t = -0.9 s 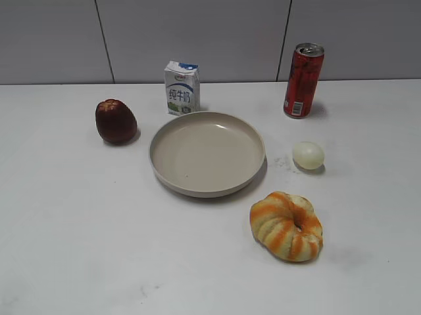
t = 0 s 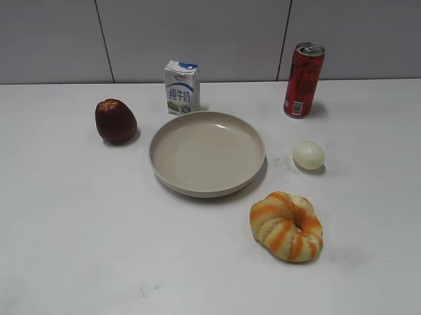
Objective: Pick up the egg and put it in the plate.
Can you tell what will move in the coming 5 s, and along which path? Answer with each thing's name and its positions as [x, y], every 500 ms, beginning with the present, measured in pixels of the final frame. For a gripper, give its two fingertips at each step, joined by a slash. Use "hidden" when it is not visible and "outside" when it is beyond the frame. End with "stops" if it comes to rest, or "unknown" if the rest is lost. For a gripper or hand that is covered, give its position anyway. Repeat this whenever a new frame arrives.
pale egg: [309, 156] [309, 156] [309, 156] [309, 155] [311, 154] [309, 144] [257, 94] [221, 132] [222, 153] stops
robot's right gripper: outside outside [367, 28]/[412, 26] [290, 109]/[324, 105] [282, 151]/[309, 148] [276, 135]/[297, 134] [210, 87]/[232, 87] [194, 143]/[215, 140] [184, 133]/[215, 128] [260, 2]/[299, 1] [418, 30]/outside

